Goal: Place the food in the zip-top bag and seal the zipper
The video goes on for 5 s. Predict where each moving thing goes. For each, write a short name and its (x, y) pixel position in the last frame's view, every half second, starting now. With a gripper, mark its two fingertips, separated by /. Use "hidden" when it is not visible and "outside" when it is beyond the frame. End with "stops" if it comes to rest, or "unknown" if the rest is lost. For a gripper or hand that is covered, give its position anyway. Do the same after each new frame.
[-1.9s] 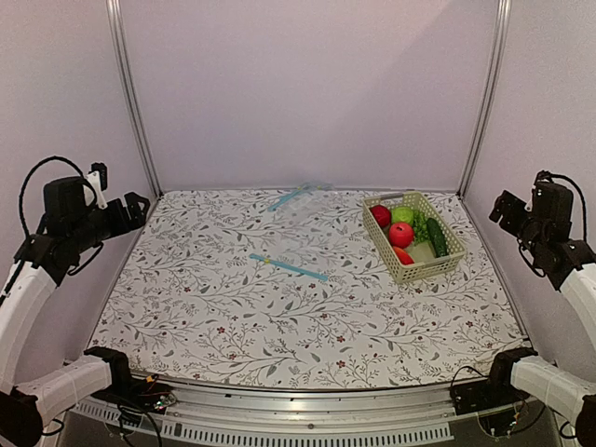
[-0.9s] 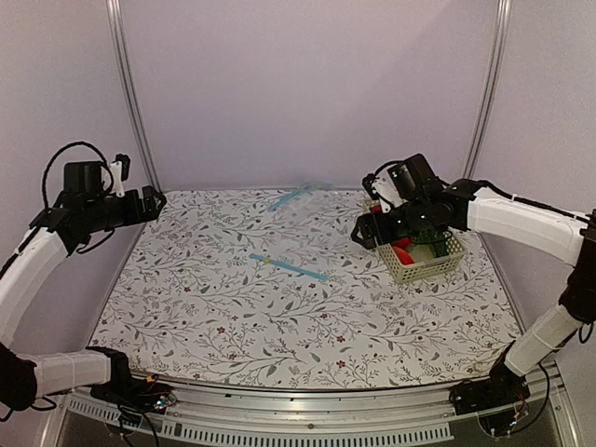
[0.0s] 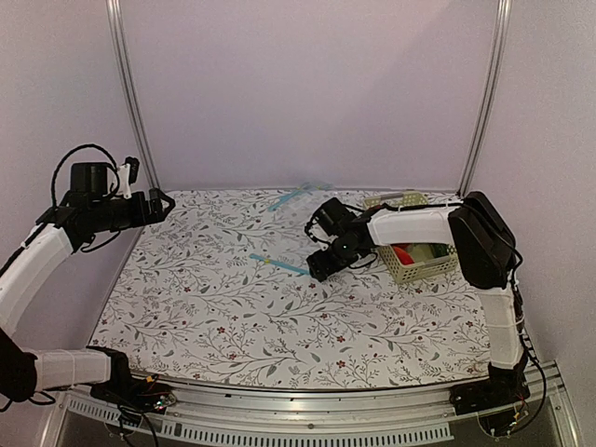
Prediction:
clear zip-top bag with blue zipper: (300, 249) (302, 249) (303, 249) (308, 271) (322, 308) (322, 309) (322, 309) (322, 310) (318, 312) (314, 314) (317, 309)
robot's left gripper: (147, 211)/(175, 204) (147, 210)/(175, 204) (181, 228)/(207, 223) (211, 217)/(233, 232) (275, 254)/(303, 277) (276, 297)/(301, 307) (277, 318)/(298, 325) (281, 332)/(300, 338) (282, 333)/(301, 339) (272, 322)/(297, 332) (294, 307)/(323, 335)
robot's right gripper: (312, 274)/(333, 263) (315, 273)/(323, 268) (322, 276)/(324, 276) (333, 232)/(334, 232) (354, 230)/(361, 231) (365, 290)/(382, 292) (360, 305)/(376, 306) (357, 307)/(372, 309) (355, 306)/(357, 307) (352, 284)/(352, 284) (354, 279)/(354, 279)

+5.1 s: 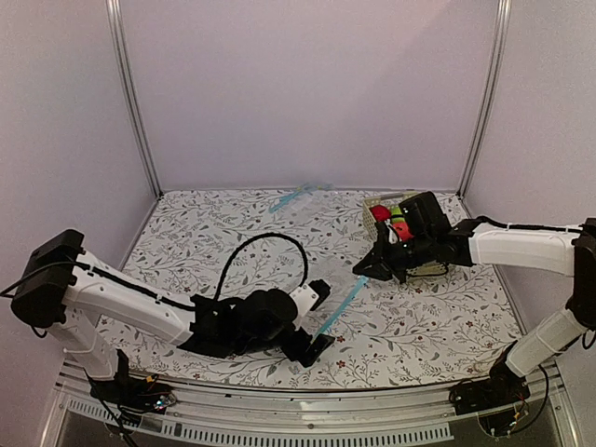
clear zip-top bag with blue zipper: (319, 306) (324, 299) (327, 298) (332, 302) (339, 297) (348, 270) (349, 278) (349, 294) (356, 288) (355, 267) (348, 259)
robot's left gripper: (304, 310)/(333, 340) (302, 312)/(323, 332) (299, 311)/(325, 333) (304, 309)/(319, 320) (316, 308)/(317, 309) (313, 301)/(313, 302) (308, 322)/(309, 323) (308, 326)/(308, 327) (304, 300)/(307, 321) (276, 252)/(290, 270) (274, 260)/(280, 274)
robot's right gripper: (355, 271)/(355, 271) (356, 258)/(356, 258) (359, 254)/(359, 254) (360, 250)/(360, 250) (364, 250)/(371, 256) (388, 212)/(409, 212) (370, 255)/(381, 234) (362, 261)/(363, 246) (364, 251)/(364, 251) (372, 224)/(372, 224) (371, 215)/(371, 215)

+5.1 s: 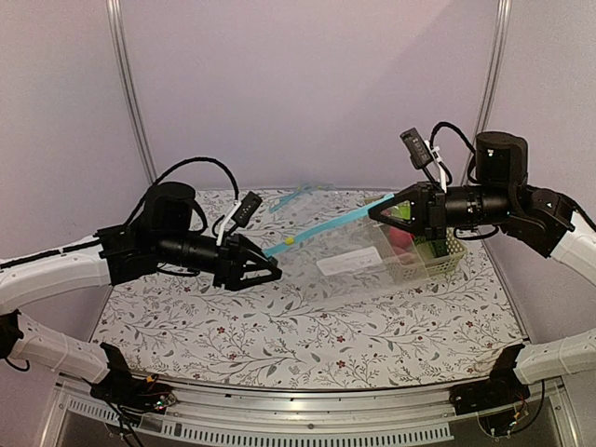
clear zip-top bag with blue zipper: (346, 257) (346, 265) (347, 287) (349, 308) (351, 318) (353, 319) (356, 319) (356, 316) (348, 314) (330, 308) (316, 301)
robot's left gripper: (276, 264)/(280, 274) (279, 266)/(279, 266) (283, 275)/(283, 275) (299, 304)/(299, 304) (302, 306)/(302, 306) (303, 304)/(303, 304) (304, 304)/(304, 304) (303, 298)/(303, 298) (293, 294)/(293, 294) (274, 277)/(274, 277) (258, 264)/(258, 264)
robot's right gripper: (370, 213)/(370, 213) (369, 220)/(369, 220) (379, 219)/(387, 209) (345, 261)/(349, 248) (325, 282)/(326, 272) (320, 291)/(320, 283) (318, 293)/(318, 291) (319, 290)/(319, 289) (323, 287)/(323, 286) (340, 279)/(341, 278) (360, 275)/(360, 274)

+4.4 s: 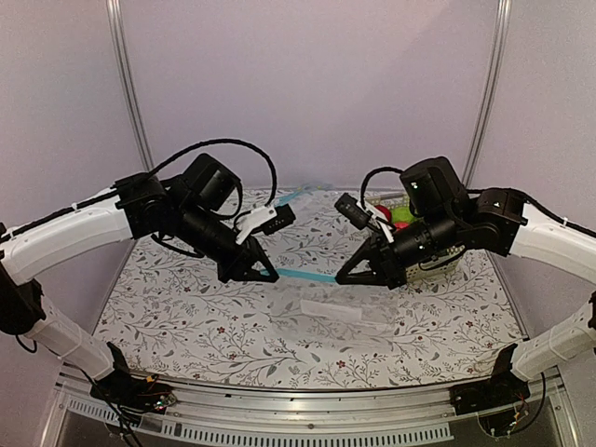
clear zip-top bag with blue zipper: (332, 309) (318, 302) (305, 296) (318, 308) stops
robot's left gripper: (275, 278)/(275, 278) (259, 264)/(259, 264) (256, 264)/(256, 264) (279, 290)/(279, 290) stops
robot's right gripper: (339, 279)/(339, 278) (359, 275)/(359, 274) (365, 281)/(370, 270) (351, 287)/(364, 273) (342, 299)/(352, 287) (342, 299)/(352, 288) (340, 295)/(349, 284) (339, 297)/(347, 287) (337, 295)/(346, 284) (338, 296)/(345, 287) (338, 301)/(345, 292)

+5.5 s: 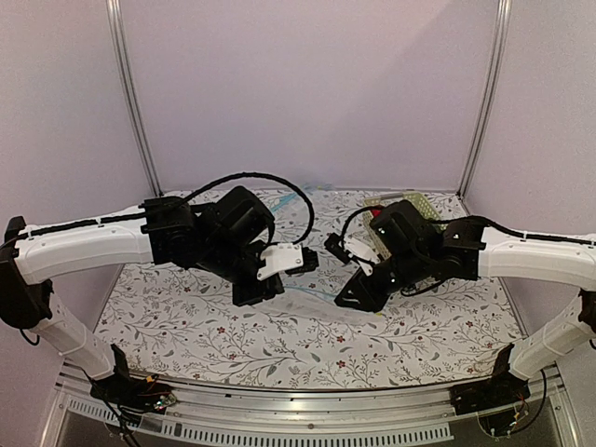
clear zip-top bag with blue zipper: (320, 305) (322, 298) (325, 267) (316, 261) (311, 260) (308, 258) (310, 266) (305, 268) (301, 267) (301, 267) (302, 273)
robot's left gripper: (282, 293)/(282, 293) (283, 272)/(292, 307) (265, 240)/(299, 251) (288, 250)/(320, 244) (293, 257)/(320, 250) (290, 258)/(312, 251) (294, 255)/(312, 249) (298, 256)/(308, 253) (293, 264)/(293, 264) (278, 263)/(278, 263) (288, 263)/(288, 263)
robot's right gripper: (336, 303)/(341, 297) (330, 291)/(330, 291) (336, 266)/(336, 266) (327, 260)/(327, 260) (320, 260)/(320, 260) (320, 260)/(320, 260) (314, 266)/(314, 266) (316, 266)/(316, 266) (325, 262)/(325, 262) (338, 257)/(338, 257) (323, 260)/(343, 258)

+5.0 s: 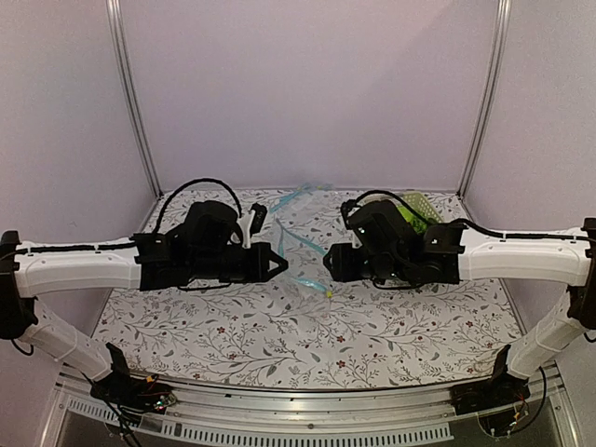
clear zip-top bag with blue zipper: (302, 273) (310, 280) (304, 287) (295, 282) (298, 280) (300, 273) (298, 272) (294, 275) stops
robot's left gripper: (286, 265)/(286, 265) (309, 268)/(309, 268) (302, 277)/(302, 277) (296, 271)/(296, 271) (295, 273)/(295, 273) (277, 251)/(277, 251) (290, 263)/(290, 263) stops
robot's right gripper: (325, 260)/(344, 259) (322, 262)/(344, 254) (334, 244)/(338, 242) (314, 266)/(329, 260) (315, 272)/(322, 270) (339, 261)/(341, 261) (345, 239)/(372, 236) (405, 221)/(437, 224) (396, 221)/(428, 224) (390, 233)/(420, 234) (391, 235)/(415, 235)

